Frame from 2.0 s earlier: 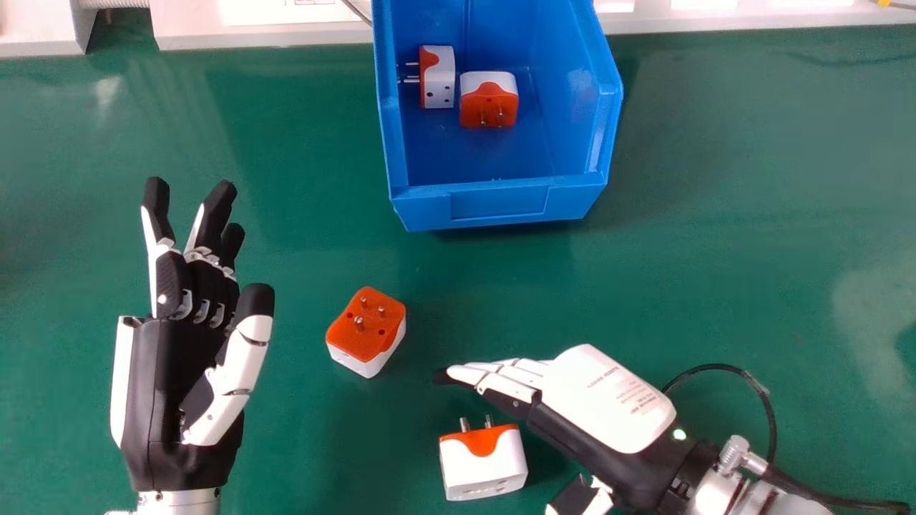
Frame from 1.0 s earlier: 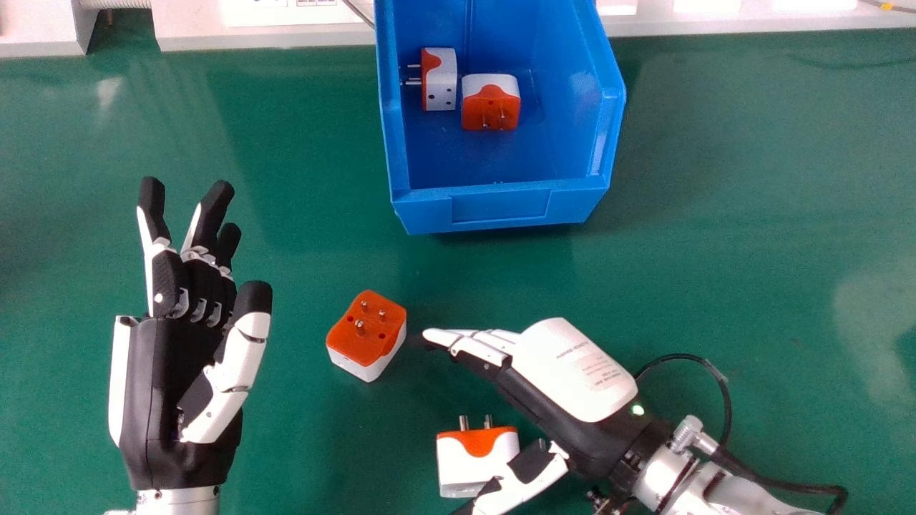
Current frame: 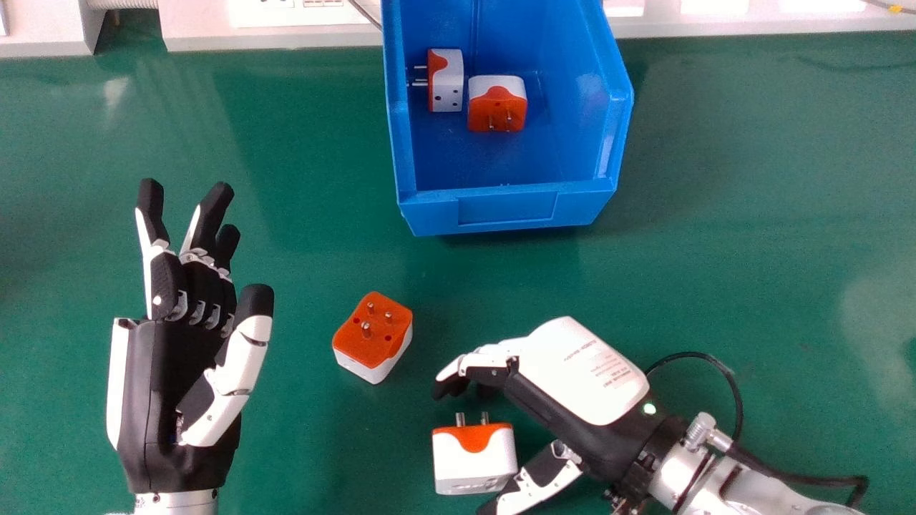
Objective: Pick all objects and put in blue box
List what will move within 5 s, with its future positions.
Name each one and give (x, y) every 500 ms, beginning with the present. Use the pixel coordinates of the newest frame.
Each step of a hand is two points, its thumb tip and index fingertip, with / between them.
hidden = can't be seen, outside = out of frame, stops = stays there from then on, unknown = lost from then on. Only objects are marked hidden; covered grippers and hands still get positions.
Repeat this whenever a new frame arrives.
white and orange plug adapter: (474, 456) (478, 454) (490, 414) (505, 348) (534, 137) (508, 29) (512, 24) (515, 20) (518, 37) (515, 69) (490, 109)
left robot hand: (259, 290)/(150, 185) (263, 294)/(152, 188) (265, 293)/(153, 187) (265, 290)/(150, 183) (273, 286)/(159, 180) (270, 286)/(155, 180) (269, 285)/(151, 180) (268, 284)/(147, 179) (269, 286)/(147, 182) (272, 291)/(150, 187) (277, 295)/(155, 191)
right robot hand: (478, 514)/(439, 392) (487, 502)/(451, 406) (498, 460)/(469, 369) (511, 398)/(492, 303) (527, 197)/(530, 83) (497, 96)/(504, 0) (505, 82)/(503, 0) (513, 68)/(501, 0) (518, 79)/(513, 7) (517, 104)/(527, 16) (503, 116)/(516, 12)

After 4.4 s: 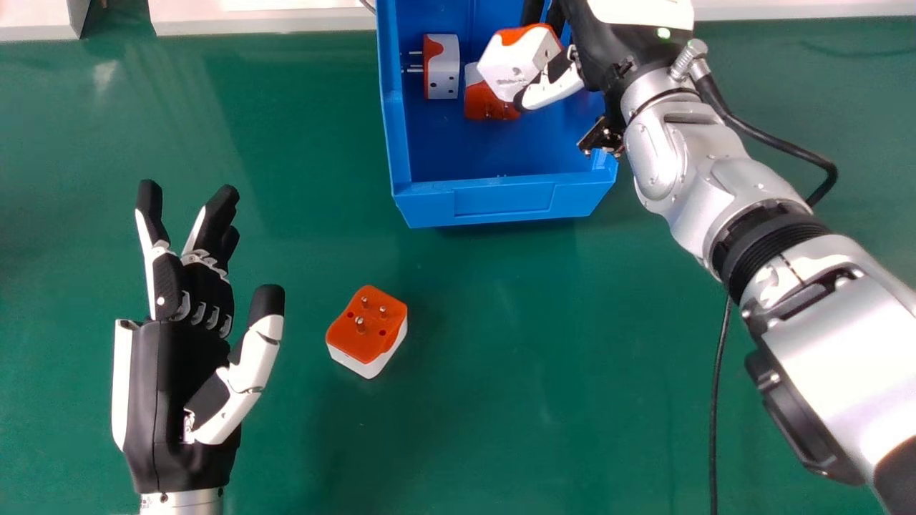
white and orange plug adapter: (520, 61) (495, 101) (469, 140) (458, 158) stops
left robot hand: (270, 290)/(149, 186) (276, 294)/(154, 190) (281, 298)/(160, 194) (276, 299)/(156, 195) (266, 297)/(148, 193) (259, 291)/(142, 191) (255, 288)/(135, 189) (255, 289)/(133, 190) (254, 290)/(131, 191) (256, 264)/(145, 172) (259, 227)/(165, 146)
right robot hand: (520, 102)/(530, 17) (506, 113)/(518, 13) (492, 125)/(507, 9) (507, 251)/(512, 106) (511, 395)/(498, 224) (469, 453)/(441, 271) (420, 448)/(390, 241) (406, 424)/(366, 213) (396, 417)/(351, 211) (383, 421)/(340, 226) (374, 431)/(333, 253)

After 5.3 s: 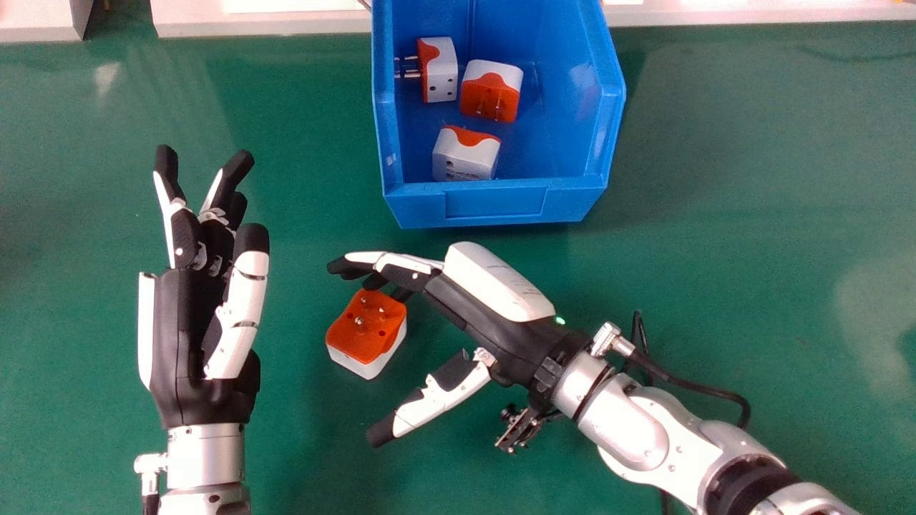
white and orange plug adapter: (366, 332) (367, 332) (367, 333) (368, 333) (364, 334) (361, 335) (360, 336) (358, 357) (362, 376) (393, 375) (441, 369)
left robot hand: (253, 230)/(165, 150) (253, 230)/(163, 149) (253, 229)/(162, 148) (253, 229)/(160, 147) (252, 230)/(159, 147) (250, 230)/(157, 147) (285, 239)/(160, 147) (291, 240)/(154, 146) (286, 236)/(148, 143) stops
right robot hand: (372, 436)/(332, 267) (373, 432)/(332, 264) (373, 427)/(332, 260) (374, 422)/(332, 256) (369, 437)/(317, 274) (364, 452)/(302, 292) (360, 450)/(293, 296) (359, 444)/(293, 325) (360, 438)/(303, 353) (380, 373)/(337, 286) (412, 267)/(384, 165)

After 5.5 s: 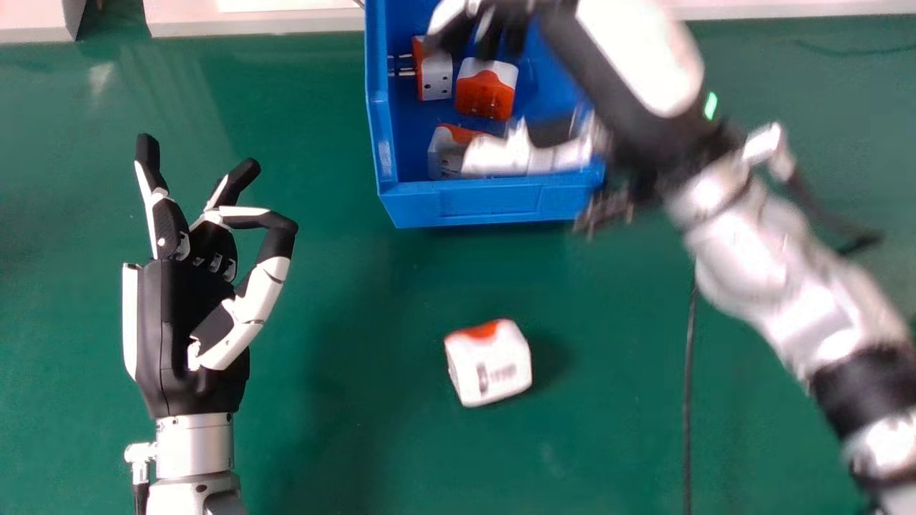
white and orange plug adapter: (488, 362) (503, 389) (503, 391) (503, 391) (504, 392) (504, 391) (505, 391) (505, 391) (504, 389) (503, 388) (496, 388)
left robot hand: (283, 232)/(146, 140) (285, 229)/(148, 138) (287, 229)/(150, 140) (249, 229)/(148, 142) (200, 229)/(145, 144) (187, 229)/(144, 145) (184, 229)/(142, 147) (183, 229)/(142, 147) (185, 227)/(141, 145) (186, 223)/(139, 140) (250, 233)/(139, 140)
right robot hand: (444, 162)/(431, 43) (472, 34)/(458, 0) (512, 216)/(471, 98) (520, 345)/(458, 192) (520, 445)/(438, 278) (518, 469)/(430, 298) (516, 474)/(426, 302) (515, 474)/(426, 302) (512, 466)/(428, 298) (506, 458)/(424, 296) (497, 453)/(413, 291)

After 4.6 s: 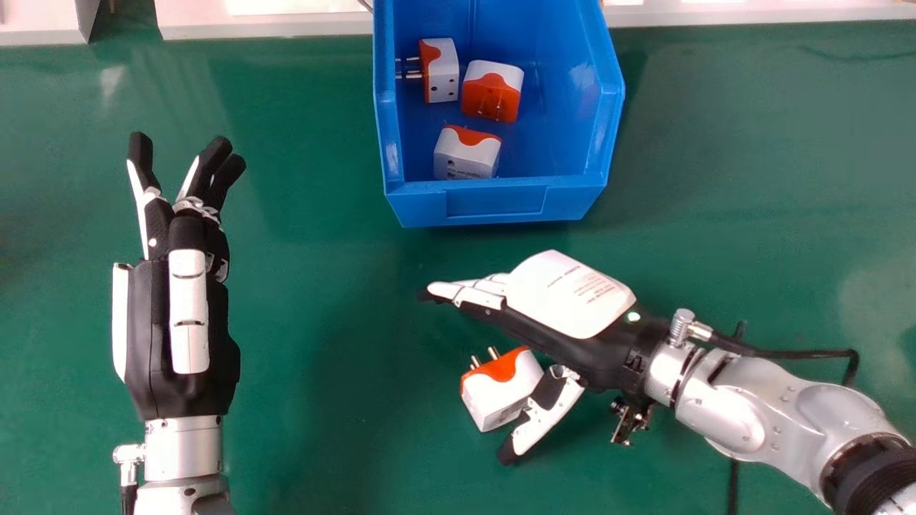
white and orange plug adapter: (504, 388) (494, 388) (494, 388) (492, 383) (502, 344) (512, 320) (521, 318) stops
left robot hand: (186, 222)/(139, 139) (266, 236)/(139, 140) (272, 237)/(140, 142) (270, 239)/(137, 142) (270, 237)/(136, 142) (272, 236)/(139, 142) stops
right robot hand: (505, 456)/(422, 295) (495, 452)/(411, 290) (495, 452)/(429, 351) (491, 443)/(447, 360) (492, 379)/(459, 301) (493, 319)/(469, 239) (496, 264)/(475, 175) (507, 299)/(473, 184) (519, 355)/(469, 211) (529, 394)/(465, 233) (530, 406)/(466, 251)

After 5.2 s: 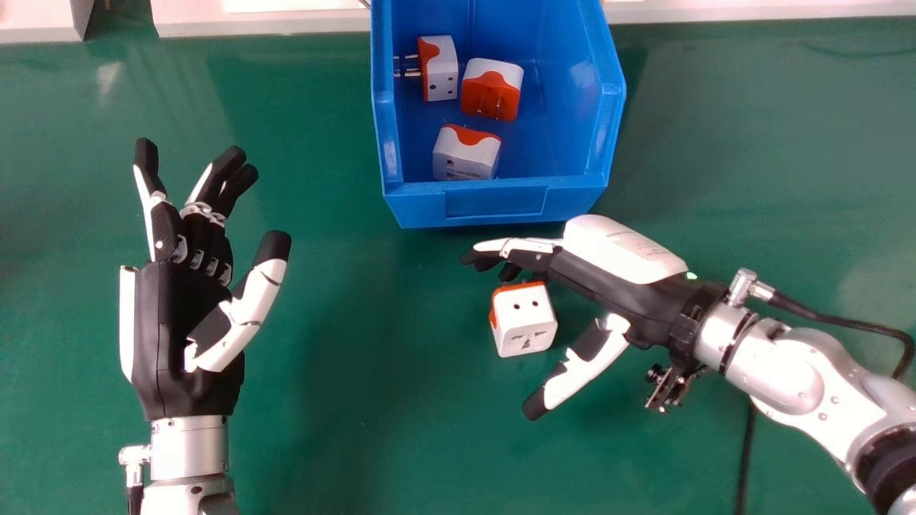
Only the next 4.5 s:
white and orange plug adapter: (522, 318) (522, 318) (522, 319) (526, 323) (529, 327) (536, 328) (547, 327) stops
right robot hand: (531, 411)/(467, 259) (530, 405)/(464, 259) (527, 412)/(457, 270) (523, 400)/(464, 284) (519, 389)/(471, 298) (516, 379)/(477, 306) (515, 373)/(480, 307) (508, 310)/(478, 237) (515, 309)/(479, 233) (544, 358)/(495, 275)

